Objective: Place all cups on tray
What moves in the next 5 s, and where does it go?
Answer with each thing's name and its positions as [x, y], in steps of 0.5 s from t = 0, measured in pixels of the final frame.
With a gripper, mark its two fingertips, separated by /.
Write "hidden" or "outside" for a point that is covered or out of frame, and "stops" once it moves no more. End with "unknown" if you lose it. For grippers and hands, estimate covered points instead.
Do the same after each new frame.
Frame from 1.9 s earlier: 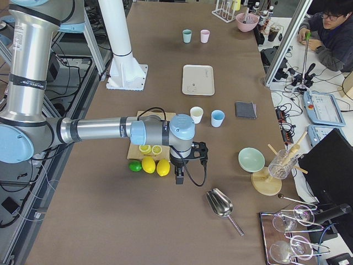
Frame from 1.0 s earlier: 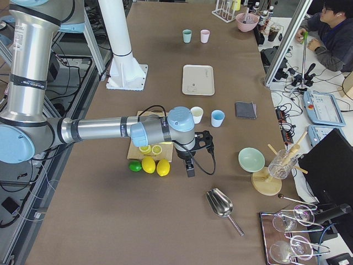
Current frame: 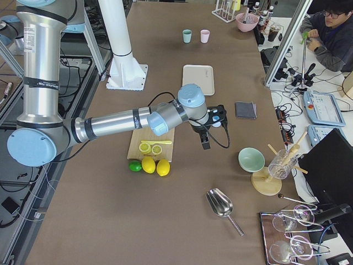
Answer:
green cup: [187, 36] [187, 36] [187, 36] [187, 36] [187, 36] [186, 36] [187, 36] [189, 39] [190, 50] [191, 61] [191, 63]
robot's left gripper: outside [206, 3]/[203, 6] [198, 17]/[197, 21] [190, 28]/[189, 30] [186, 31]/[185, 33] [187, 32]/[187, 32] [188, 31]/[188, 31] [194, 32]/[194, 32] [195, 45]/[195, 45] [192, 57]/[192, 58] [191, 59]/[191, 61]
robot's right gripper: [204, 129]/[208, 146] [203, 116]/[203, 131] [198, 111]/[196, 125] [195, 112]/[194, 125] [194, 113]/[192, 126] [193, 115]/[192, 125] [194, 110]/[193, 118] stops

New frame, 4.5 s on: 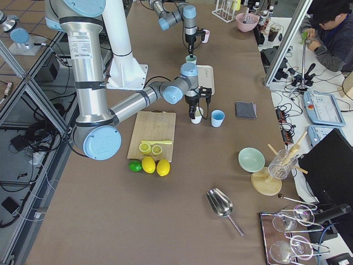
cream cup: [196, 115] [196, 115] [196, 115] [196, 115] [197, 105] [198, 95] [197, 85] [194, 75] [193, 73] [191, 73] [191, 75]
robot's left gripper: [192, 58]/[192, 58] [191, 59]/[190, 61] [194, 53]/[192, 59] [199, 46]/[197, 52] [207, 33]/[206, 38] [213, 24]/[211, 30] [216, 24]/[213, 30] [215, 28]/[212, 33] [211, 28]/[208, 32] [211, 28]/[208, 32] [207, 28]/[205, 31]
robot's right gripper: [195, 110]/[193, 119] [194, 110]/[193, 118] [197, 111]/[196, 118] [198, 114]/[197, 120] [196, 115]/[196, 115] [196, 104]/[196, 104] [198, 84]/[198, 84] [195, 74]/[195, 74] [192, 73]/[192, 73] [191, 74]/[191, 74] [189, 74]/[189, 74]

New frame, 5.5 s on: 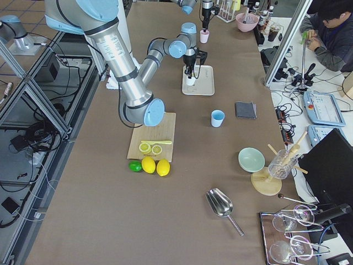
pink cup: [204, 36] [204, 36] [204, 36] [204, 36] hidden hidden hidden hidden [204, 66] stops
cream cup: [190, 78] [191, 81] [191, 83] stops
robot's left gripper: [206, 29]/[204, 32] [205, 32]/[204, 32] [205, 32]/[204, 32] [205, 32]/[205, 32] [206, 29]/[206, 29] [210, 30]/[210, 30] [207, 43]/[207, 43] [203, 55]/[203, 55] [204, 60]/[204, 61] [211, 42]/[210, 47] [221, 8]/[220, 14]
robot's right gripper: [190, 78]/[190, 78] [190, 81]/[190, 81] [192, 81]/[192, 81] [194, 79]/[192, 83] [199, 72]/[195, 81] [207, 79]/[205, 90] [218, 96]/[219, 107] [226, 110]/[228, 123] [229, 116]/[231, 129] [226, 113]/[228, 125] [220, 115]/[221, 127]

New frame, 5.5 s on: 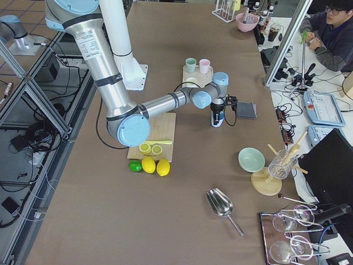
blue cup: [217, 119] [216, 96] [212, 81] [206, 78] [204, 81] stops
robot's right gripper: [215, 120]/[215, 125] [215, 104]/[215, 104] [210, 80]/[210, 80] [205, 81]/[205, 81] [202, 83]/[202, 84] [208, 77]/[206, 84] [216, 75]/[214, 86] [219, 100]/[221, 113] [200, 149]/[203, 166] [174, 173]/[174, 192] [172, 176]/[171, 196]

